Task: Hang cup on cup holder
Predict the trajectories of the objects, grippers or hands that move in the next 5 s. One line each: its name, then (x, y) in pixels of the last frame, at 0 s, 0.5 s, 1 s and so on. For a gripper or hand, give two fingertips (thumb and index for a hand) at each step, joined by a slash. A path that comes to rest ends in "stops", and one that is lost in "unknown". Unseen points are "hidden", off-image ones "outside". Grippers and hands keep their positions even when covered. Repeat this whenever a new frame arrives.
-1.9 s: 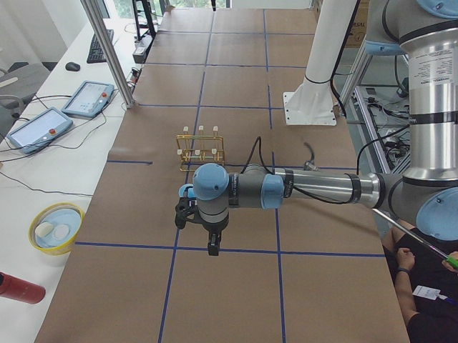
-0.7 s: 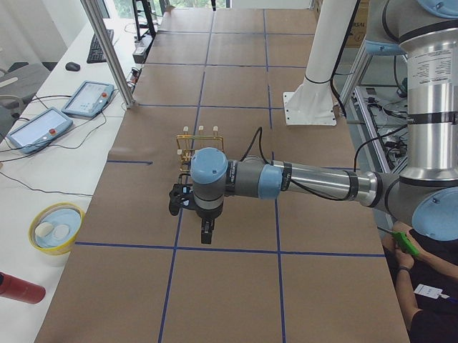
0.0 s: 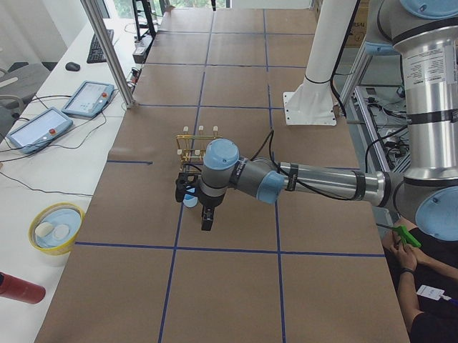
human hand on the right: (399, 234)/(394, 239) (405, 237)/(400, 241) (409, 240)/(404, 242) (409, 240)/(404, 243) (409, 240)/(404, 243) (408, 240)/(403, 242) stops
robot's left gripper: (205, 225)/(208, 202) (211, 216)/(212, 195) (217, 207)/(214, 187) (218, 202)/(213, 183) (210, 205)/(205, 187) (207, 201)/(203, 183) (203, 202)/(199, 184) (200, 205)/(196, 188) (198, 203)/(194, 186) (200, 205)/(197, 188) (202, 208)/(198, 191)

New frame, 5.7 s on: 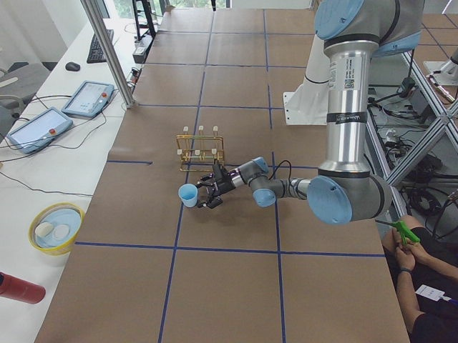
light blue cup: (188, 195) (188, 195) (188, 196) (186, 197) (185, 199) (177, 198) (171, 194) (174, 182) (177, 171) (187, 159) (196, 148)
green-handled reacher tool: (401, 229) (397, 234) (393, 238) (395, 235) (401, 229) (402, 229) (403, 230) (403, 229) (402, 229) hidden hidden
robot's left gripper: (198, 206)/(194, 190) (194, 208)/(190, 191) (190, 208)/(186, 191) (189, 209)/(184, 193) (184, 210)/(181, 198) (176, 210)/(173, 197) (158, 209)/(158, 195) (159, 204)/(161, 187) (174, 181)/(173, 162) (186, 167)/(180, 152) (197, 145)/(188, 135)

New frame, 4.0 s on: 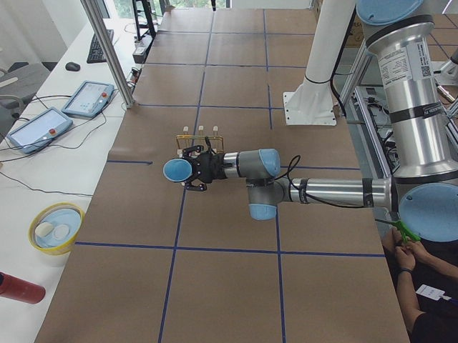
light blue cup: (177, 170) (188, 158) (196, 148) (200, 141) (204, 134) (207, 134) (209, 135) (210, 137) (210, 139) (212, 146) (213, 153)
green-handled reacher tool: (402, 229) hidden hidden hidden (394, 241) (393, 240) (393, 238) (399, 233) (405, 227) stops
robot's left gripper: (174, 180)/(173, 161) (187, 167)/(181, 151) (197, 144)/(188, 134) (201, 132)/(192, 129) (201, 128)/(195, 132) (202, 125)/(198, 133) (205, 127)/(203, 137) (206, 130)/(204, 140) (206, 132)/(204, 143) (206, 135)/(204, 146) (206, 136)/(204, 147)

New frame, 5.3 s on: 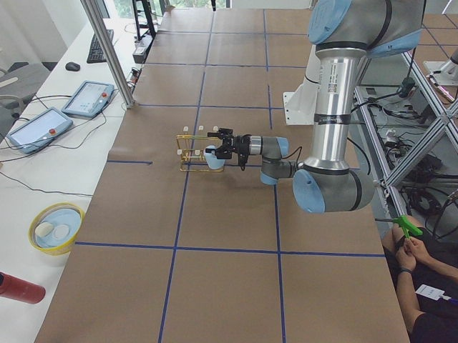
green-handled reacher tool: (404, 225) (404, 228) (405, 230) (405, 232) (404, 233) (402, 237) (401, 235) (401, 233) (402, 229) (403, 225) (403, 223)
robot's left gripper: (208, 135)/(206, 150) (208, 132)/(206, 147) (208, 126)/(202, 138) (197, 126)/(186, 126) (186, 144)/(171, 133) (185, 171)/(171, 153) (192, 196)/(180, 174) (196, 220)/(186, 196) (202, 240)/(197, 215) (207, 253)/(210, 228) (215, 265)/(222, 240)

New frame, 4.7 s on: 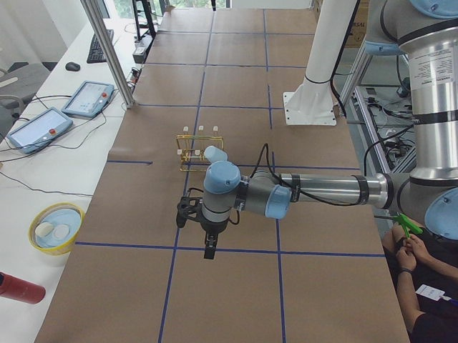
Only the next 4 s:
robot's left gripper: (210, 260)/(216, 235) (216, 265)/(224, 239) (206, 257)/(215, 232) (207, 250)/(214, 224) (217, 248)/(223, 222) stops

